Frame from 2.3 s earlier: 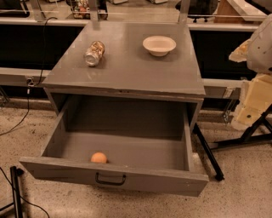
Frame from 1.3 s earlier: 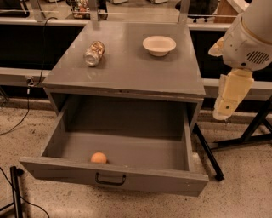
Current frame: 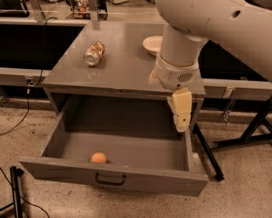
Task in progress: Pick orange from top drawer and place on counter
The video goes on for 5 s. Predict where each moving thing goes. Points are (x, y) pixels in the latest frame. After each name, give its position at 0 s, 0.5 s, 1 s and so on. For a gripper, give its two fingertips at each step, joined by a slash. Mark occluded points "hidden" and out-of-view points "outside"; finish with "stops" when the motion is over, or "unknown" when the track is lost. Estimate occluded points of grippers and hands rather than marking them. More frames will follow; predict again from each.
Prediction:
robot gripper: (150, 82)/(181, 131) (124, 91)/(162, 132) (116, 95)/(157, 132) (112, 99)/(155, 133) (91, 112)/(139, 138) (84, 120)/(133, 141) (78, 126)/(127, 142) (75, 136)/(123, 144) (72, 143)/(121, 148) (73, 145)/(120, 153) (73, 148)/(119, 156)

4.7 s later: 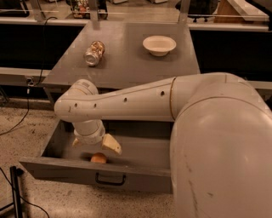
orange: (99, 159) (99, 159) (99, 159) (99, 159) (99, 159) (98, 160) (88, 159) (88, 157) (88, 153) (88, 140) (90, 129)
robot gripper: (74, 146)/(120, 154) (73, 149)/(119, 157) (73, 151)/(118, 161) (72, 154)/(117, 163) (71, 158)/(116, 164) (71, 158)/(112, 164) (76, 159)/(98, 162) (78, 158)/(98, 161) (78, 155)/(96, 159) (79, 142)/(98, 146) (79, 132)/(101, 135)

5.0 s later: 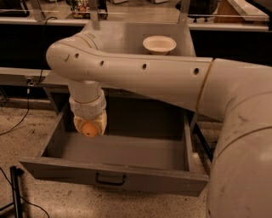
orange: (90, 129) (98, 110) (106, 91) (114, 76) (120, 66) (123, 60) (122, 60) (124, 56) (125, 54) (129, 49) (126, 53)
robot gripper: (79, 132)/(101, 135) (88, 112)/(109, 116) (96, 93)/(116, 98) (105, 78)/(123, 84) (112, 66)/(127, 76) (115, 57)/(129, 70) (116, 56)/(125, 72) (118, 51)/(124, 68) (119, 48)/(122, 65) (125, 44)/(124, 59) (122, 48)/(120, 62)

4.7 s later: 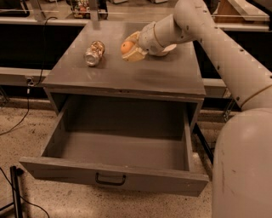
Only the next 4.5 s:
orange: (128, 49) (125, 56) (124, 60) (122, 62) (119, 64) (114, 67) (113, 67) (112, 67) stops
robot gripper: (124, 43)/(123, 58) (122, 51)/(119, 64) (120, 55)/(117, 67) (118, 58)/(115, 70) (116, 60)/(113, 72) (114, 53)/(111, 81) (115, 47)/(109, 83) (115, 42)/(108, 83) (110, 37)/(105, 80) (106, 32)/(102, 78)

